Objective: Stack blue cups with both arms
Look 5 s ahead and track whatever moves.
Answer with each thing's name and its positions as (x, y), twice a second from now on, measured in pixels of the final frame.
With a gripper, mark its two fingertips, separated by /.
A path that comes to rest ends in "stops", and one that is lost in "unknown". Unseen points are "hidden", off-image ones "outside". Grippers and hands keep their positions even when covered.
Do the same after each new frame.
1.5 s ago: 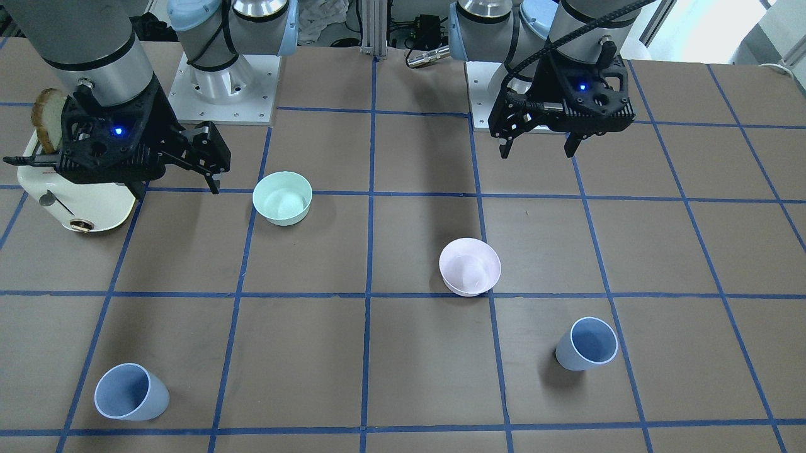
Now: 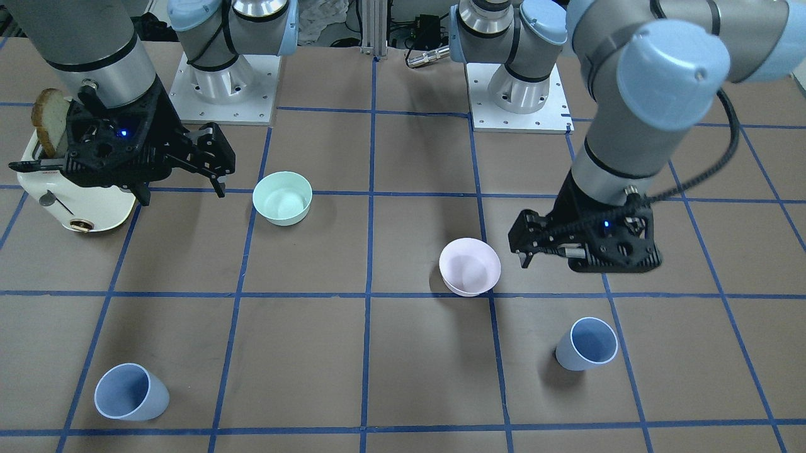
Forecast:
blue cup: (587, 344) (587, 344) (587, 344) (580, 342) (549, 333) (518, 325) (421, 321) (377, 323) (372, 331) (367, 335) (364, 337)
robot's left gripper: (590, 259)/(528, 260) (603, 349)/(546, 348) (592, 332)/(541, 332) (577, 329)/(549, 329) (568, 330)/(565, 330) (514, 322)/(511, 322) (392, 312)/(390, 312) (361, 302)/(358, 301) (358, 313)/(356, 312) (374, 318)/(341, 308) (407, 261)/(350, 247)

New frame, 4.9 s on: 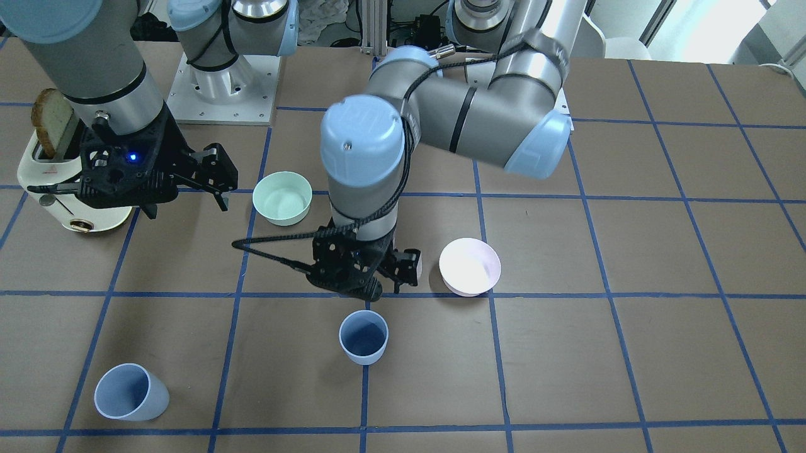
blue cup: (131, 393) (131, 393) (131, 393) (131, 393) (131, 393) (131, 393) (131, 393) (131, 393) (131, 393) (128, 387) (207, 346)
robot's left gripper: (398, 287)/(344, 273) (438, 201)/(376, 188) (492, 151)/(432, 145) (524, 156)/(463, 152) (554, 154)/(491, 149) stops
robot's right gripper: (224, 207)/(159, 214) (222, 210)/(156, 217) (211, 231)/(142, 238) (166, 291)/(90, 297) (81, 374)/(8, 377) (88, 401)/(21, 403) (110, 392)/(49, 394) (123, 389)/(68, 390) (112, 392)/(99, 392) (105, 391)/(101, 391) (170, 348)/(166, 348)

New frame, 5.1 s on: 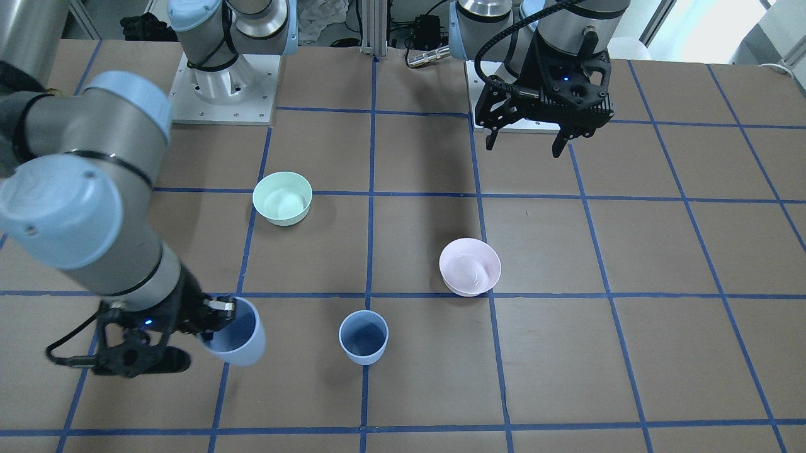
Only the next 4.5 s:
blue cup: (234, 332) (290, 323) (346, 314) (372, 312) (367, 316) (364, 321) stops
robot's right gripper: (207, 333)/(204, 334) (316, 295)/(313, 295) (346, 296)/(343, 295) (346, 306)/(343, 306) (341, 310)/(338, 310) (339, 312)/(335, 311) (350, 314)/(318, 312) (267, 294)/(200, 295) (192, 204)/(119, 210) (203, 179)/(130, 187)

